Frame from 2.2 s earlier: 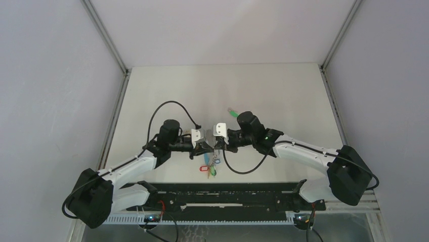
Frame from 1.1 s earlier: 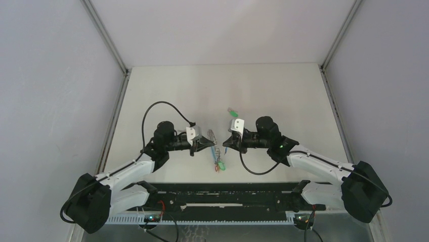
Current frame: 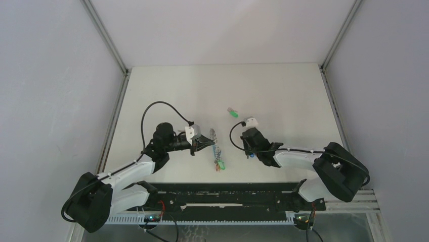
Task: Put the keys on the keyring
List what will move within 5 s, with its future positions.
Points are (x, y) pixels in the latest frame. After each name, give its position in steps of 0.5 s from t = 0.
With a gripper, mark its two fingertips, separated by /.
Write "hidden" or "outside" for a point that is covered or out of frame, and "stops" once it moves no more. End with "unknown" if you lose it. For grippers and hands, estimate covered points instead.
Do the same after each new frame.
key with blue tag: (251, 156) hidden hidden hidden (247, 147) stops
robot's right gripper: (245, 145)/(246, 144) (242, 139)/(242, 139) (237, 135)/(244, 131) (230, 143)/(233, 135) (219, 143)/(219, 138) (216, 143)/(216, 142) (215, 143)/(215, 143) (215, 144)/(215, 144) (214, 146)/(214, 146) (215, 146)/(215, 145) (227, 143)/(234, 130)

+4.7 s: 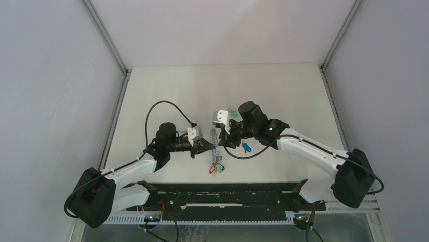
large metal keyring with coloured tags: (214, 146) (212, 144) (210, 142) (208, 141) (207, 140) (207, 140) (206, 139) (206, 139) (206, 138) (204, 136) (201, 134)
key with blue tag: (247, 147) (247, 147) (247, 147) (247, 147) (246, 148) (244, 149) (243, 150) hidden (238, 145) stops
robot's left gripper: (215, 147)/(215, 147) (213, 145)/(213, 145) (211, 143)/(211, 143) (211, 144)/(211, 144) (212, 142)/(212, 142) (212, 142)/(212, 142) (212, 142)/(212, 142) (212, 142)/(212, 142) (212, 140)/(212, 140) (209, 138)/(209, 138) (204, 134)/(204, 134)
robot's right gripper: (218, 144)/(219, 138) (231, 140)/(244, 126) (241, 140)/(252, 135) (241, 140)/(246, 138) (242, 142)/(244, 141) (242, 141)/(242, 141) (238, 142)/(238, 142) (231, 139)/(231, 139) (229, 138)/(232, 136) (229, 133)/(234, 130) (229, 142)/(232, 138)

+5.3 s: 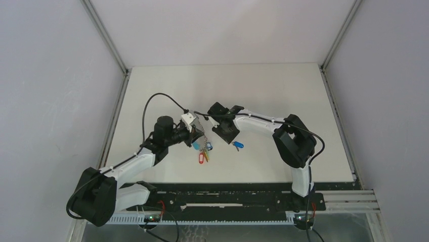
large metal keyring with coloured tags: (199, 134) (198, 133) (199, 133) (199, 133) (201, 133) (206, 137) (211, 144) (212, 147) stops
key with blue tag: (238, 145) (238, 145) (239, 146) (239, 145) (236, 141) (235, 140) (230, 138) (226, 143) (224, 150) (223, 152) (222, 153)
robot's left gripper: (203, 133)/(203, 133) (203, 133)/(203, 133) (203, 133)/(203, 133) (204, 133)/(204, 133) (206, 134)/(206, 134) (208, 134)/(208, 134) (211, 141)/(211, 141) (214, 147)/(214, 147) (216, 153)/(216, 153) stops
robot's right gripper: (229, 142)/(232, 138) (231, 144)/(233, 141) (233, 143)/(234, 141) (235, 142)/(235, 142) (236, 138)/(236, 138) (233, 137)/(233, 137) (228, 131)/(228, 131) (226, 139)/(226, 139) (221, 147)/(221, 147) (221, 150)/(221, 150) (220, 152)/(220, 151)

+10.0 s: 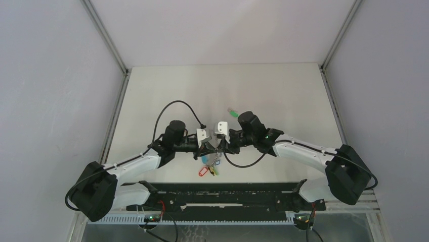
key with blue tag: (219, 154) (226, 160) (228, 162) (228, 162) (228, 162) (228, 162) (230, 162) (245, 164) (252, 164) (250, 160) (246, 156)
robot's right gripper: (217, 151)/(217, 148) (225, 151)/(225, 148) (229, 162)/(229, 160) (231, 174)/(232, 172) (229, 170)/(230, 168) (229, 168)/(229, 168) (232, 165)/(232, 165) (245, 166)/(245, 165) (252, 162)/(252, 162) (248, 154)/(248, 154) (242, 149)/(242, 149)

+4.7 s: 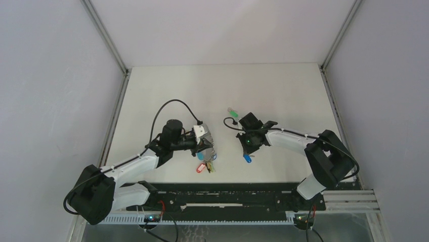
key with blue tag: (247, 158) (245, 154) (244, 153) (244, 153) (244, 154) (242, 152) stops
robot's right gripper: (245, 153)/(246, 153) (241, 148)/(242, 148) (241, 148)/(243, 147) (239, 147)/(241, 146) (240, 147)/(240, 147) (238, 144)/(238, 144) (239, 147)/(239, 147) (238, 146)/(238, 145) (240, 145)/(241, 143) (237, 146)/(239, 145) (237, 147)/(239, 146)

